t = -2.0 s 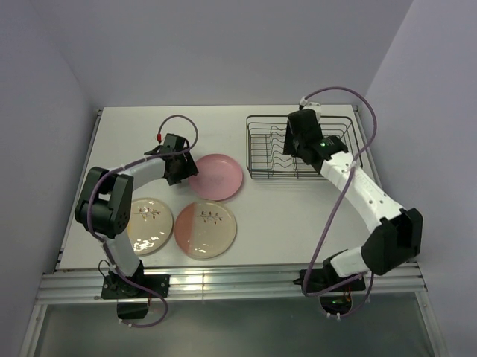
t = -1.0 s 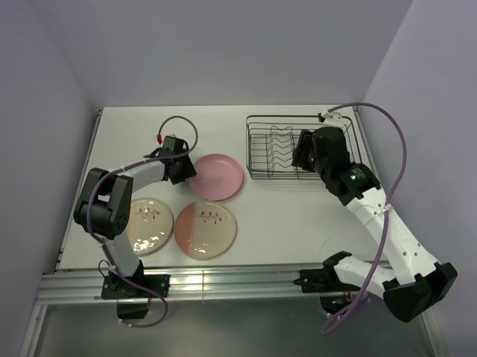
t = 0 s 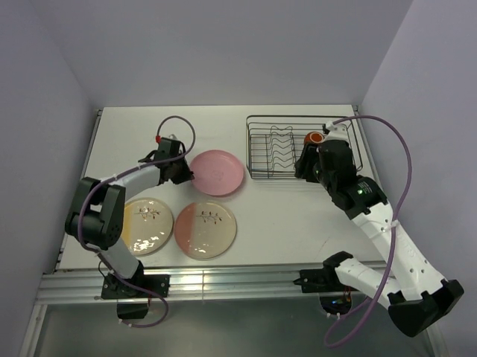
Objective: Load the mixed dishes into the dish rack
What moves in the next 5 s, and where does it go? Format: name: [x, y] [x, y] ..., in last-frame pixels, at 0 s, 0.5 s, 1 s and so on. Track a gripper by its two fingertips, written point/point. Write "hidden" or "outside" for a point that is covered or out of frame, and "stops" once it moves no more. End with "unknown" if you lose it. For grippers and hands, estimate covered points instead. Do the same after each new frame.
pink plate: [217, 173] [205, 159] [205, 154] [212, 163] [220, 168] [224, 166] [225, 171] [235, 162] [245, 153] [261, 137] [279, 119]
robot's left gripper: [192, 177]/[192, 177] [178, 163]/[178, 163] [175, 159]/[175, 159] [181, 164]/[181, 164] [190, 167]/[190, 167] [194, 165]/[194, 165] [195, 167]/[195, 167] [193, 170]/[194, 170] [171, 149]/[194, 141] [184, 167]/[204, 158] [190, 174]/[210, 168]
robot's right gripper: [296, 164]/[310, 166] [279, 170]/[292, 171] [253, 153]/[264, 153] [241, 146]/[250, 144] [240, 148]/[242, 147] [245, 149]/[247, 148] [242, 155]/[245, 153] [235, 160]/[237, 159] [253, 147]/[256, 145] [298, 94]/[301, 92] [307, 91]/[308, 87]

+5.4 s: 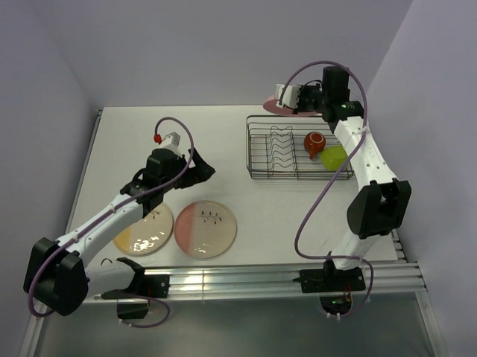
pink plate: [292, 106] [286, 116] [283, 125] stops
robot's left gripper: [193, 176]/[213, 170] [194, 175]/[214, 170] [195, 177]/[214, 171] [195, 177]/[214, 172] [195, 179]/[215, 173] [186, 185]/[208, 178] [171, 194]/[194, 184] [169, 200]/[191, 189] [155, 209]/[177, 195] [155, 205]/[171, 196] [174, 212]/[191, 206]
robot's right gripper: [294, 95]/[294, 92] [285, 105]/[286, 102] [282, 113]/[282, 110] [280, 118]/[281, 115] [278, 124]/[281, 104] [274, 113]/[283, 86] [233, 143]/[255, 132] [234, 214]/[253, 212] [222, 220]/[241, 219] [220, 216]/[240, 215] [228, 227]/[248, 227]

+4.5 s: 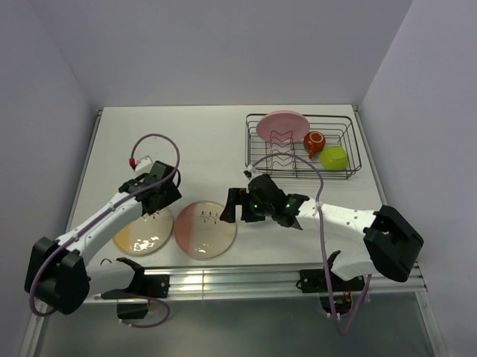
cream and pink plate with twig pattern: [205, 230] [205, 230] [215, 226] [241, 218] [248, 215] [247, 212] [245, 214] [242, 221] [242, 224] stops
robot's left gripper: [156, 206]/[173, 196] [175, 213]/[191, 207] [187, 208]/[198, 205] [213, 209]/[216, 208] [220, 209]/[222, 209] [220, 212]/[221, 212] [217, 215]/[219, 215] [208, 226]/[219, 224] [207, 226]/[217, 224] [213, 223]/[215, 223] [209, 227]/[211, 226]
robot's right gripper: [221, 217]/[241, 216] [229, 227]/[248, 227] [230, 228]/[249, 228] [240, 231]/[260, 234] [263, 229]/[285, 234] [270, 220]/[276, 222] [274, 221]/[274, 221] [270, 227]/[270, 227] [270, 226]/[270, 226] [271, 225]/[271, 225] [264, 216]/[284, 223]

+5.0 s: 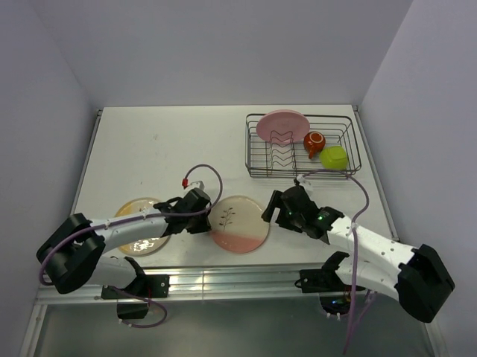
cream and pink plate with twig pattern: [238, 224] [236, 226] [236, 224] [236, 224] [236, 226] [236, 229] [236, 231] [235, 233] [232, 231] [232, 230] [237, 230]
robot's left gripper: [208, 227]/[210, 227] [205, 227]/[206, 227] [205, 223]/[206, 223] [205, 222]/[206, 222] [205, 223]/[206, 223] [205, 230]/[206, 230] [206, 237]/[206, 237] [210, 250]/[211, 250] [230, 256]/[230, 256] [219, 243]/[219, 243] [195, 219]/[205, 217]
robot's right gripper: [263, 216]/[284, 223] [258, 221]/[274, 231] [254, 232]/[270, 240] [246, 248]/[262, 256] [235, 247]/[248, 257] [239, 243]/[251, 254] [241, 241]/[253, 252] [244, 236]/[255, 246] [246, 238]/[250, 241] [250, 238]/[251, 239] [258, 239]/[260, 240]

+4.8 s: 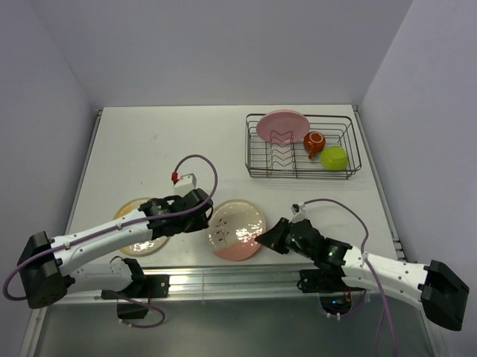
cream and pink plate with twig pattern: [236, 230] [238, 231] [238, 231] [240, 229] [245, 226] [255, 220] [254, 219] [258, 214] [263, 204] [271, 168] [261, 125]
robot's left gripper: [198, 223]/[206, 221] [200, 220]/[209, 218] [205, 220]/[212, 220] [213, 219]/[215, 219] [219, 215]/[221, 215] [226, 214]/[227, 214] [229, 218]/[230, 218] [225, 226]/[233, 227] [208, 213]/[218, 213] [212, 218]/[221, 218] [217, 222]/[226, 223]
robot's right gripper: [256, 238]/[258, 239] [259, 240]/[260, 240] [259, 239]/[261, 239] [260, 236]/[262, 237] [260, 234]/[265, 237] [261, 222]/[264, 224] [257, 222]/[259, 223] [263, 215]/[266, 216] [269, 205]/[271, 204] [278, 173]/[280, 172] [270, 131]/[273, 128]

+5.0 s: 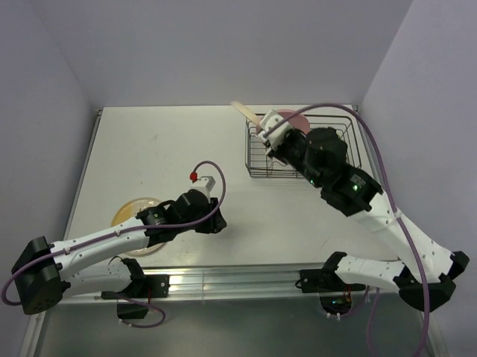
cream and pink plate with twig pattern: [261, 124] [249, 108] [276, 116] [281, 128] [282, 131] stops
robot's left gripper: [217, 222]/[226, 223] [214, 214]/[222, 214] [196, 198]/[204, 197] [195, 194]/[203, 193] [195, 192]/[202, 190] [195, 193]/[202, 191] [194, 194]/[201, 193] [194, 195]/[201, 193] [193, 195]/[200, 193] [170, 185]/[176, 181] [133, 187]/[142, 175]
robot's right gripper: [270, 131]/[273, 128] [250, 104]/[250, 100] [281, 116]/[281, 113] [285, 125]/[285, 122] [285, 128]/[285, 126] [285, 128]/[285, 126] [286, 133]/[286, 130] [282, 128]/[284, 119] [277, 124]/[281, 106] [244, 80]/[260, 62] [182, 183]/[201, 171]

